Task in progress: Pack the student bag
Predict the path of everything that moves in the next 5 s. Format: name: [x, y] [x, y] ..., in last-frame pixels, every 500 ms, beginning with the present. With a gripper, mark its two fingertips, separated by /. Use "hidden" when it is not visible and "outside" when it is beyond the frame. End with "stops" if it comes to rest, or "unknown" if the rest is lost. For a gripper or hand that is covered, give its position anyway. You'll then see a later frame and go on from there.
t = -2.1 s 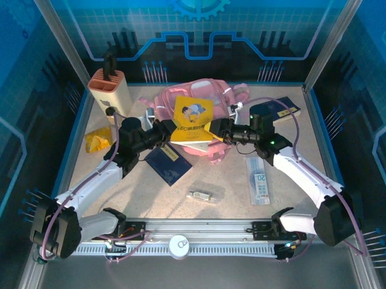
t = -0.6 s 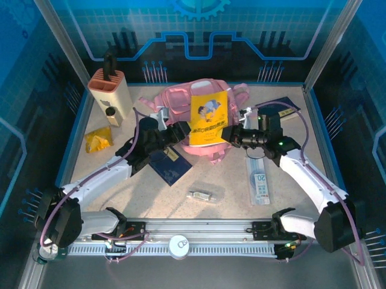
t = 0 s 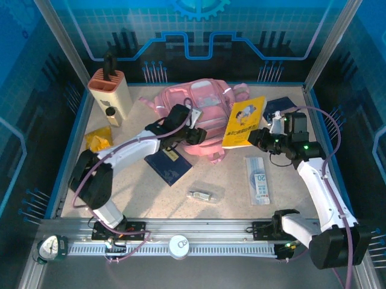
yellow book: [244, 123] [244, 126] [246, 126] [249, 126] [253, 132] [245, 139] [222, 143] [213, 136] [204, 129] [204, 126] [204, 124]
pink backpack: [196, 117] [196, 117] [196, 117] [195, 117] [196, 120] [197, 124] [201, 125] [202, 126] stops
robot's left gripper: [193, 129]/[203, 134] [203, 123]/[214, 133] [205, 124]/[212, 132] [209, 127]/[209, 128] [205, 118]/[205, 119] [205, 113]/[205, 114] [208, 110]/[208, 111] [209, 108]/[209, 108] stops
robot's right gripper: [247, 137]/[248, 138] [248, 140]/[249, 141] [249, 139]/[251, 140] [251, 139]/[253, 140] [258, 148]/[260, 149] [252, 153]/[254, 153] [225, 152]/[226, 153] [210, 141]/[211, 142] [212, 142]/[223, 146] [213, 154]/[215, 154] [217, 142]/[221, 143]

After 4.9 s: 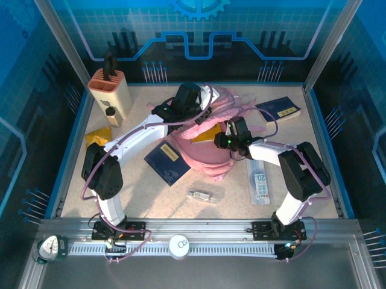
dark blue book with yellow label: [168, 163] [168, 163] [168, 163] [168, 163] [168, 163] [168, 163] [164, 165] [159, 170] stops
robot's left gripper: [207, 105]/[208, 106] [209, 107]/[210, 107] [209, 113]/[217, 120] [184, 128]/[197, 133] [172, 163]/[183, 160] [175, 171]/[183, 167] [163, 177]/[172, 173] [142, 177]/[151, 170] [137, 179]/[147, 171] [140, 180]/[149, 173] [140, 180]/[150, 174]
robot's right gripper: [216, 139]/[219, 140] [227, 146]/[246, 144] [235, 148]/[253, 147] [219, 153]/[236, 149] [201, 167]/[218, 161] [200, 167]/[217, 161] [197, 170]/[213, 164] [171, 177]/[188, 170] [168, 175]/[180, 171] [168, 175]/[178, 172] [164, 175]/[174, 172]

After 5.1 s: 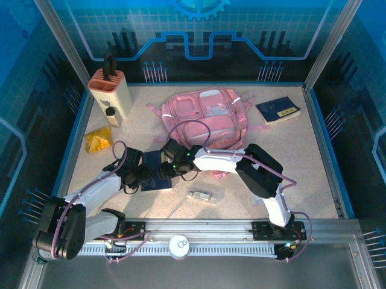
dark blue book with yellow label: [156, 170] [155, 170] [156, 169] [157, 169] [157, 168] [156, 167] [157, 162] [168, 142] [174, 134] [176, 131] [178, 128]
robot's left gripper: [140, 180]/[150, 174] [140, 180]/[150, 174] [144, 180]/[153, 175] [145, 180]/[153, 175] [145, 181]/[153, 175] [145, 181]/[153, 175] [140, 173]/[150, 165] [147, 159]/[157, 149] [163, 145]/[167, 139] [169, 141]/[169, 140] [172, 133]/[173, 132]
robot's right gripper: [163, 174]/[173, 172] [163, 170]/[172, 168] [166, 173]/[175, 171] [167, 172]/[174, 171] [167, 168]/[171, 167] [168, 167]/[169, 167] [168, 163]/[169, 163] [184, 140]/[184, 140] [188, 136]/[188, 136] [189, 138]/[192, 139] [185, 137]/[192, 142]

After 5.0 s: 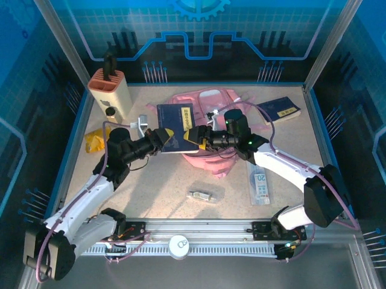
pink backpack: [204, 125] [204, 125] [204, 125] [204, 125] [204, 125] [204, 125] [203, 125] [198, 126] [194, 126] [193, 127] [190, 128]
dark blue book with yellow label: [178, 128] [183, 128] [200, 131] [235, 141] [244, 148] [245, 149] [242, 148] [232, 147] [222, 145] [203, 130] [198, 128]
robot's left gripper: [172, 133]/[173, 132] [173, 134]/[173, 133] [172, 136]/[180, 133] [199, 140]/[209, 146] [210, 141]/[219, 150] [212, 132]/[221, 141] [216, 136]/[218, 138] [210, 120]/[211, 121] [201, 107]/[202, 107] stops
robot's right gripper: [185, 137]/[192, 142] [188, 137]/[188, 138] [208, 135]/[209, 135] [241, 149]/[242, 150] [251, 156]/[252, 157] [251, 156]/[252, 157] [251, 157]/[252, 158] [254, 157]/[255, 158] [233, 154]/[234, 155] [207, 132]/[208, 133] [206, 132]/[215, 136]

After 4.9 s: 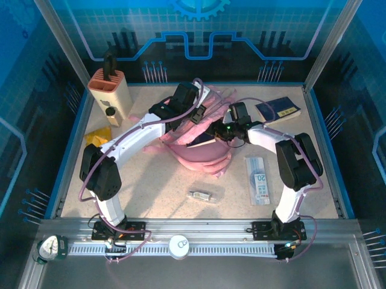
pink backpack: [191, 128] [190, 128] [190, 128] [190, 128] [188, 129] [185, 129] stops
dark blue book with yellow label: [278, 110] [278, 110] [278, 110] [278, 110] [278, 110] [278, 110] [278, 110] [278, 110] [274, 114] [268, 122] [262, 129]
robot's left gripper: [199, 106]/[200, 107] [199, 108]/[200, 108] [199, 108]/[200, 109] [199, 108]/[199, 108] [195, 116]/[196, 116] [190, 127]/[194, 129] [193, 137]/[203, 139] [194, 142]/[204, 140] [195, 141]/[205, 139] [193, 142]/[203, 139] [199, 141]/[209, 139]
robot's right gripper: [205, 130]/[212, 134] [207, 147]/[216, 149] [206, 149]/[207, 149] [204, 139]/[208, 139] [220, 138]/[228, 139] [248, 124]/[258, 129] [257, 111]/[266, 118] [257, 109]/[266, 116] [259, 113]/[266, 120] [254, 132]/[261, 138] [245, 128]/[253, 133]

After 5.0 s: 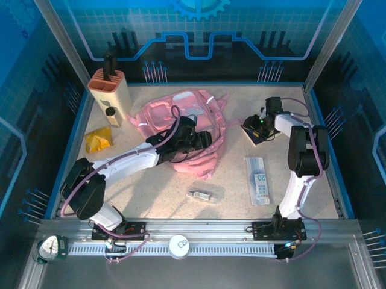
dark blue book with yellow label: [262, 129] [257, 138] [253, 145] [253, 145] [254, 145] [255, 145] [253, 143] [253, 143] [249, 136] [244, 130] [240, 123]
clear plastic ruler set case: [258, 181] [259, 188] [260, 194] stops
robot's left gripper: [199, 141]/[209, 138] [201, 140]/[212, 137] [206, 141]/[217, 139] [233, 145]/[243, 144] [245, 151]/[251, 151] [242, 153]/[244, 153] [241, 153]/[242, 153] [241, 153]/[242, 153] [240, 152]/[244, 152] [227, 133]/[238, 131] [196, 129]/[207, 121]
robot's right gripper: [245, 128]/[253, 133] [241, 137]/[249, 142] [242, 150]/[251, 155] [262, 149]/[271, 157] [259, 153]/[267, 161] [258, 153]/[265, 160] [257, 153]/[262, 157] [259, 152]/[261, 154] [260, 152]/[260, 152] [261, 143]/[262, 143] [248, 130]/[249, 130]

